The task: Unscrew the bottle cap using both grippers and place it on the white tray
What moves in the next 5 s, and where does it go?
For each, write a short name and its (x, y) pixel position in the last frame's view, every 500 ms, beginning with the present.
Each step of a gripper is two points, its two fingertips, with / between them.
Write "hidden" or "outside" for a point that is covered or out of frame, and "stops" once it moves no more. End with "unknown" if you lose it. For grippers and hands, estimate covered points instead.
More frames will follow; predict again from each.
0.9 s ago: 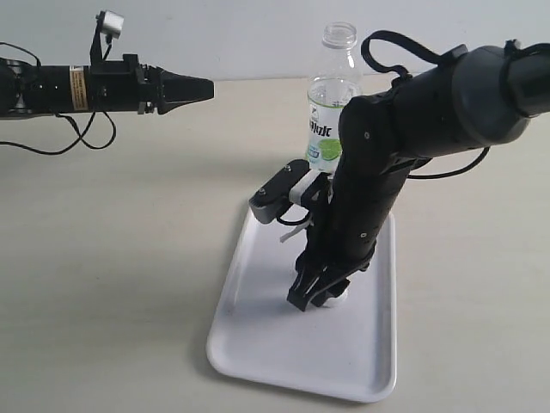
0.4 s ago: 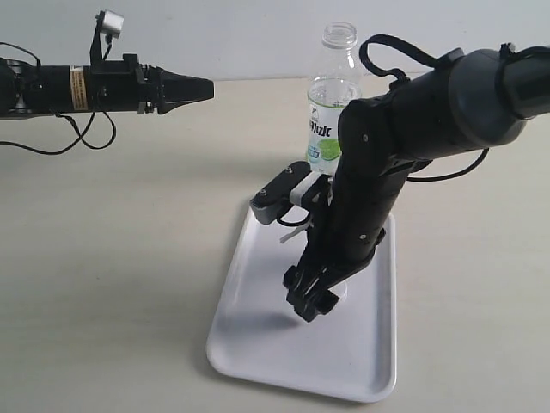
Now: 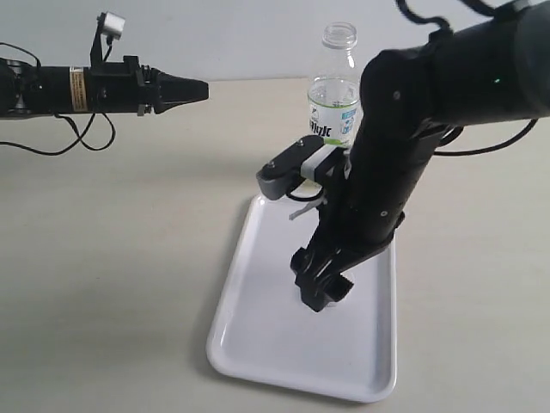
robot's left gripper: (206, 90)/(211, 92) (190, 84)/(190, 84) (187, 122)/(187, 123) (97, 219)/(97, 219) outside outside stops
robot's right gripper: (308, 300)/(348, 250) (390, 189)/(391, 188) (421, 161)/(422, 161) (426, 180)/(427, 180) (427, 189)/(428, 189) (434, 190)/(434, 190) outside outside outside stops

